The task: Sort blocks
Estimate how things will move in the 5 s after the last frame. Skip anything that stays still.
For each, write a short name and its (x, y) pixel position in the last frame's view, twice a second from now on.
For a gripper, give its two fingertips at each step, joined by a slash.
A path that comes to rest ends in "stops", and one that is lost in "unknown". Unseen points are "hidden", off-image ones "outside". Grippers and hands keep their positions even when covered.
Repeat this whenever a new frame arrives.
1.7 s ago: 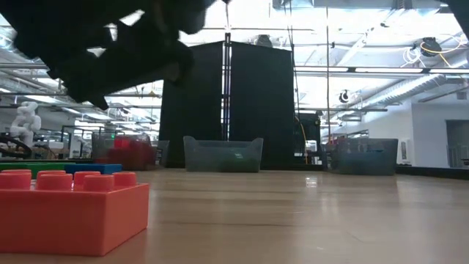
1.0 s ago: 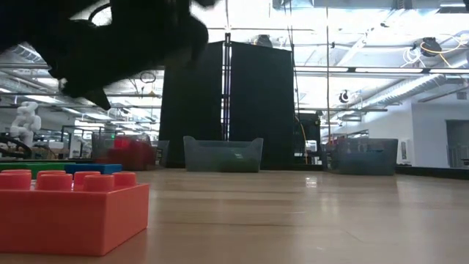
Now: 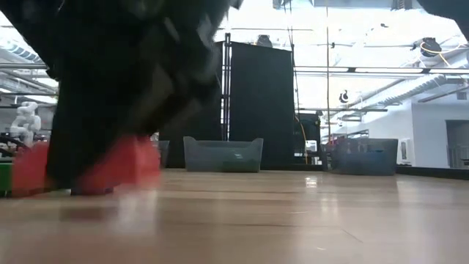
red block: (86, 166) (136, 121) (171, 86) (150, 98) (143, 115) (147, 123) (150, 143) stops
robot's left gripper: (105, 109)/(106, 109) (104, 109)/(105, 110) (105, 109)/(105, 110) (107, 108)/(107, 108) (107, 107)/(108, 108) (107, 107)/(108, 108) (107, 108)/(107, 108) (106, 108)/(106, 108) (105, 109)/(106, 109) (95, 115)/(95, 115) (94, 116)/(94, 116)
robot's right gripper: (72, 186)/(102, 181) (182, 76)/(189, 77) (164, 76)/(170, 79) (142, 96)/(147, 101) (135, 110)/(140, 116) (135, 110)/(147, 120) (136, 83)/(145, 91) outside/(200, 9) (109, 22)/(112, 35) outside outside/(13, 108)

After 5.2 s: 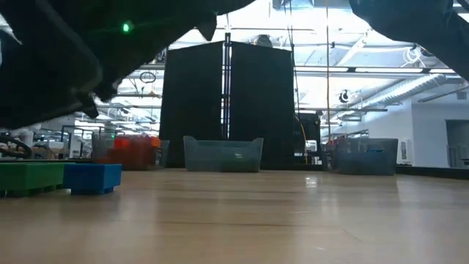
green block: (31, 179) (108, 171) (107, 170) (107, 169) (141, 148) (175, 127) (202, 114) (204, 130) (207, 146) (209, 158) (209, 158)
blue block: (92, 178) (116, 179) (163, 178) stops
robot's left gripper: (94, 116)/(94, 116) (95, 115)/(95, 115) (95, 115)/(95, 115) (99, 112)/(99, 113) (99, 112)/(100, 113) stops
robot's right gripper: outside/(4, 122) (36, 204)/(74, 188) (128, 198)/(144, 185) (113, 180)/(121, 177) (166, 135)/(170, 134) (221, 97)/(222, 96) (197, 122)/(201, 122) (201, 138)/(208, 139) (190, 76)/(200, 88) (171, 64)/(170, 79) (171, 152)/(159, 153)

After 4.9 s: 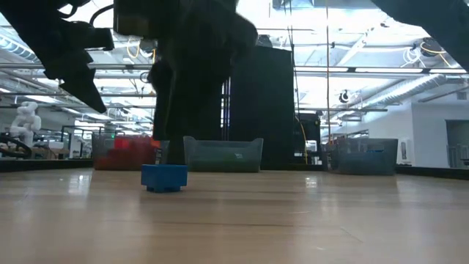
blue block: (164, 177) (164, 177) (167, 178) (235, 100) (298, 85) (322, 120) (338, 144) (341, 150) stops
robot's left gripper: (103, 110)/(103, 110) (101, 111)/(102, 111) (101, 111)/(102, 111) (101, 111)/(101, 111) (99, 112)/(99, 112) (103, 109)/(104, 109) (109, 106)/(109, 106) (110, 105)/(110, 105) (141, 64)/(142, 64) outside outside
robot's right gripper: (168, 134)/(158, 138) (157, 191)/(147, 183) (163, 196)/(159, 192) (229, 110)/(223, 112) (291, 91)/(291, 92) (333, 137)/(337, 136) (333, 139)/(339, 139) (325, 136)/(342, 137) (336, 14)/(337, 38) outside outside

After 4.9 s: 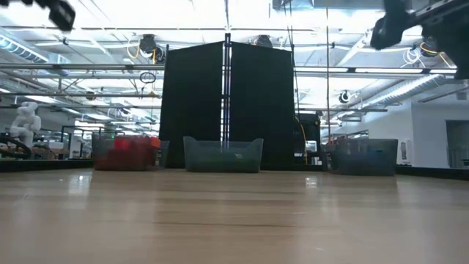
robot's left gripper: outside outside outside (73, 2)/outside (88, 9)/(87, 7) (100, 56)/(98, 54) (94, 55)/(92, 52) stops
robot's right gripper: outside outside outside outside outside/(402, 14) (463, 1)/(399, 36) outside/(411, 43) (420, 48)/(376, 51) (418, 43)/(375, 49) stops

